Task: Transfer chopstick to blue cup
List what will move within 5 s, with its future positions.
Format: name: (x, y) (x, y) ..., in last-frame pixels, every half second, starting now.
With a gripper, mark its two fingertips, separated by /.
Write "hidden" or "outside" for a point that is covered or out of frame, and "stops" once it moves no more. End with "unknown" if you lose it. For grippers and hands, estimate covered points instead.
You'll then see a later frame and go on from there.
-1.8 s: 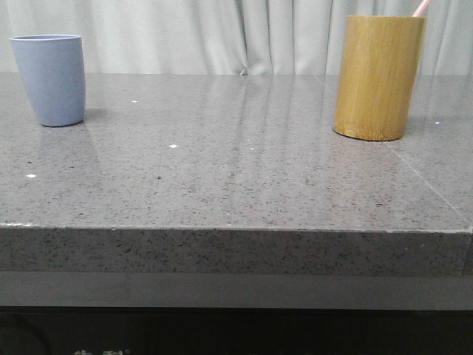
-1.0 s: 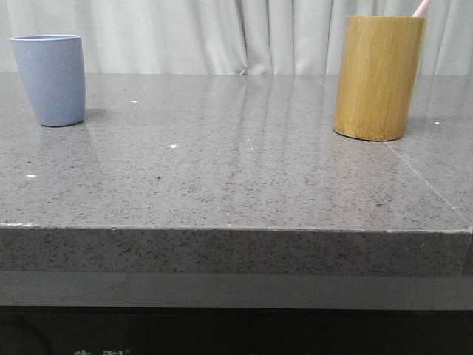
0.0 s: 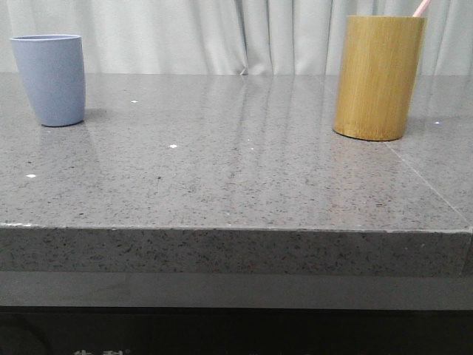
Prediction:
blue cup: (52, 79) (52, 79) (52, 79) (52, 79) (52, 79) (52, 79) (52, 79) (52, 79) (71, 55) (111, 47) (187, 65)
black gripper: outside outside outside outside outside outside (36, 22)/(106, 44) (53, 58)/(109, 75) (86, 41)/(114, 50) (135, 33)/(144, 36) (211, 43)/(219, 45)

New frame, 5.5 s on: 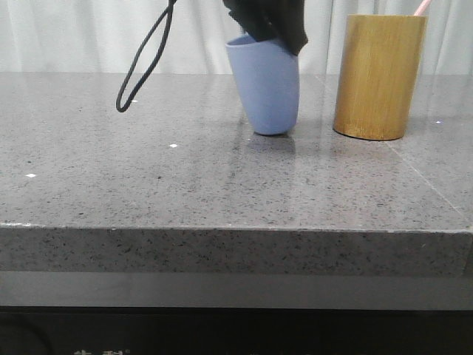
blue cup: (267, 84) (277, 86) stops
pink chopstick: (404, 36) (404, 36) (404, 36) (404, 36) (404, 36) (403, 36) (402, 35) (401, 35) (392, 15) hidden hidden
black gripper: (290, 53)/(298, 54) (257, 11)/(309, 13) outside outside outside outside outside outside outside outside outside

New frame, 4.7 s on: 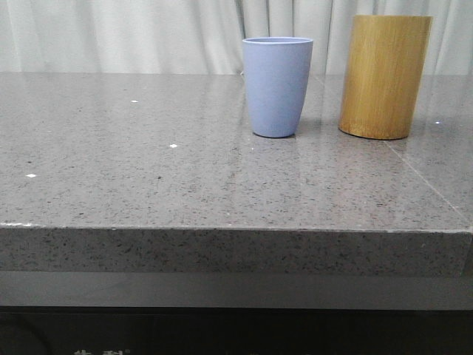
pink chopstick: hidden hidden (273, 18) (309, 35) stops

